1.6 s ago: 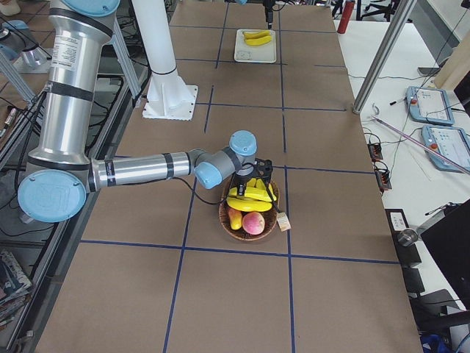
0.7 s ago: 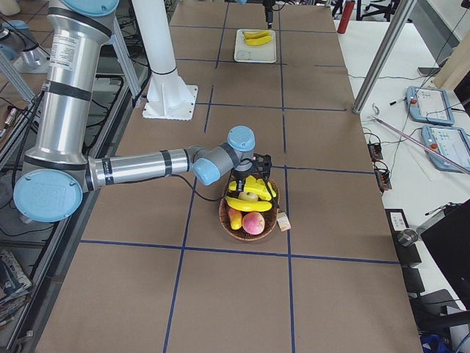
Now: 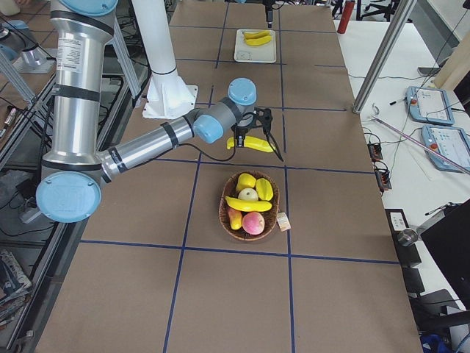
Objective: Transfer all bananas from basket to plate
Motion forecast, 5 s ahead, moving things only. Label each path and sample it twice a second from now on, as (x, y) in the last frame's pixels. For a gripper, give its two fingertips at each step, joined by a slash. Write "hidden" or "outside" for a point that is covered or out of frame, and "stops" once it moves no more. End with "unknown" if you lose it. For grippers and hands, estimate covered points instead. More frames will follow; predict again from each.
yellow banana: (251, 143) (254, 113) (256, 82) (255, 69) (253, 66) (253, 65) (253, 65) (253, 65) (255, 63) (258, 60) (258, 54)
robot's left gripper: (267, 21)/(268, 27) (270, 31)/(273, 35) (268, 43)/(272, 42) (268, 53)/(274, 48) (260, 65)/(265, 58) (252, 70)/(257, 63) (250, 72)/(253, 68) (251, 73)/(253, 70) (254, 73)/(256, 71) (259, 67)/(261, 68) (262, 49)/(264, 52)
robot's right gripper: (239, 140)/(239, 148) (248, 92)/(249, 99) (245, 73)/(245, 80) (241, 65)/(241, 73) (239, 61)/(240, 68) (239, 62)/(240, 69) (239, 60)/(240, 67) (238, 57)/(240, 68) (237, 49)/(238, 68) (238, 54)/(239, 73) (245, 68)/(245, 86)

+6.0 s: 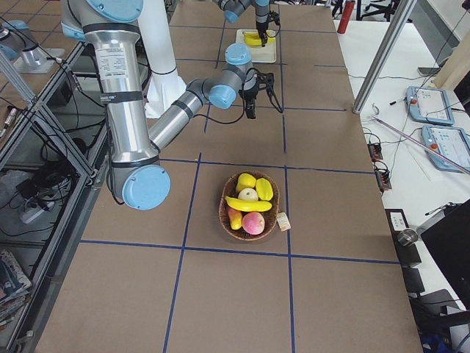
yellow banana: (249, 205) (249, 205) (249, 205) (249, 205) (249, 205) (249, 205) (249, 205) (249, 205) (249, 204) (248, 203) (254, 195)
robot's left gripper: (261, 43)/(262, 47) (261, 43)/(263, 49) (263, 35)/(267, 43) (265, 30)/(270, 37) stops
robot's right gripper: (254, 100)/(253, 118) (254, 103)/(254, 120) (254, 122)/(255, 140) (245, 154)/(248, 173) (240, 171)/(241, 193) (241, 192)/(241, 214) (239, 197)/(239, 220) (237, 195)/(236, 217) (235, 195)/(235, 217) (235, 201)/(236, 213) (238, 190)/(238, 201)

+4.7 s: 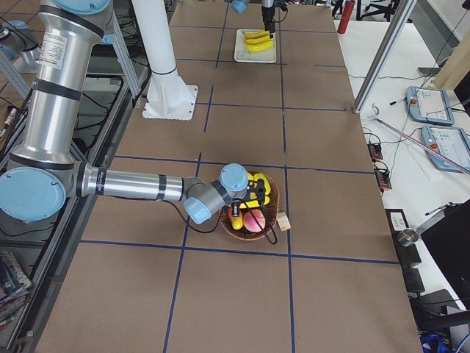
yellow banana: (248, 203) (257, 191) (264, 174) (265, 142) (267, 110) (265, 88) (263, 84) (260, 79) (258, 76) stops
robot's left gripper: (266, 31)/(270, 38) (266, 31)/(270, 38) (266, 31)/(270, 37) (267, 42)/(270, 48) (268, 51)/(273, 53) (267, 62)/(274, 60) (266, 68)/(274, 65) (263, 73)/(271, 70) (257, 76)/(265, 74) (258, 78)/(262, 77) (259, 78)/(262, 78)
robot's right gripper: (235, 199)/(236, 209) (240, 187)/(241, 198) (250, 173)/(250, 184) (260, 135)/(261, 144) (256, 107)/(257, 115) (251, 85)/(252, 92) (246, 80)/(247, 87) (245, 77)/(246, 84) (244, 76)/(246, 83) (244, 76)/(245, 83) (243, 71)/(245, 86)

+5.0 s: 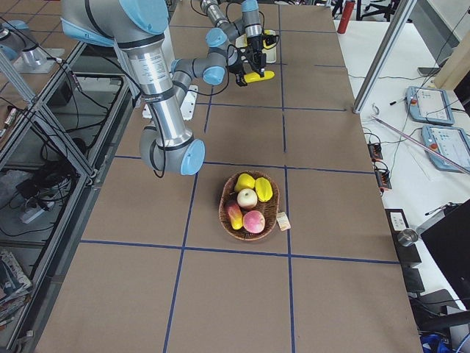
yellow banana: (258, 76) (262, 67) (267, 58) (265, 51) (262, 51) stops
robot's left gripper: (259, 78)/(262, 77) (262, 77)/(265, 78) (268, 59)/(270, 62) (264, 50)/(266, 54) (260, 47)/(262, 51) (259, 41)/(263, 50) (270, 22)/(272, 31) outside/(270, 7) outside stops
robot's right gripper: (243, 71)/(245, 86) (243, 69)/(244, 85) (243, 70)/(244, 86) (244, 78)/(245, 93) (255, 94)/(257, 109) (271, 116)/(275, 132) (279, 166)/(288, 186) (266, 198)/(272, 221) (256, 206)/(260, 231) (252, 210)/(254, 236) (252, 214)/(253, 241)

